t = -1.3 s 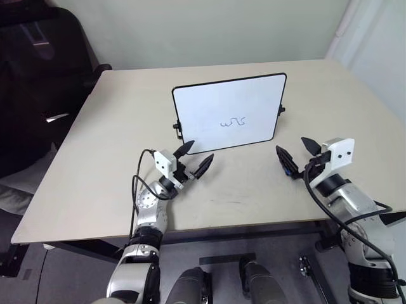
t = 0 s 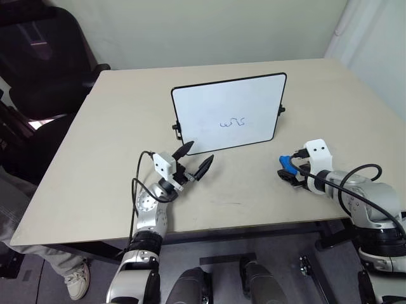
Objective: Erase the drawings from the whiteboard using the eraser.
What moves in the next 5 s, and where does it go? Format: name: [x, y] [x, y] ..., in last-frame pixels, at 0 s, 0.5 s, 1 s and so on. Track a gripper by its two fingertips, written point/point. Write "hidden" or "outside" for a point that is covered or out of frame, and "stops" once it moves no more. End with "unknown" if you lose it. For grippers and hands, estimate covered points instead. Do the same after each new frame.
blue whiteboard eraser: [289, 166] [288, 162] [287, 158] [245, 123] [240, 120] [241, 123] [241, 127] [238, 123] [237, 123] [232, 117] [226, 114]
right gripper: [278, 171]/[300, 165] [280, 165]/[296, 160] [282, 158]/[292, 155] [242, 127]/[252, 121] [237, 124]/[246, 118] [238, 127]/[247, 121] [238, 130]/[247, 125] [235, 126]/[244, 120] [235, 127]/[243, 120] [230, 121]/[238, 114] [225, 118]/[233, 111]

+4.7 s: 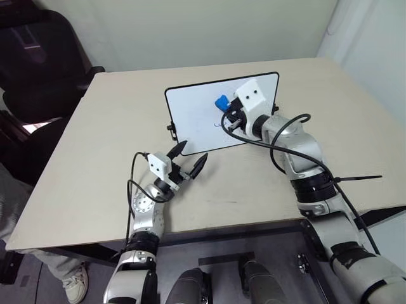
blue whiteboard eraser: [226, 106] [226, 117] [226, 125] [227, 126] [231, 129] [230, 130] [228, 128] [225, 126] [215, 128] [211, 127] [238, 130]
right gripper: [224, 111]/[233, 103] [225, 121]/[233, 114] [225, 128]/[232, 121] [224, 129]/[232, 122] [228, 132]/[236, 125] [227, 133]/[234, 126] [224, 131]/[232, 124] [222, 129]/[230, 122] [212, 132]/[219, 125] [207, 130]/[215, 124] [235, 134]/[243, 126]

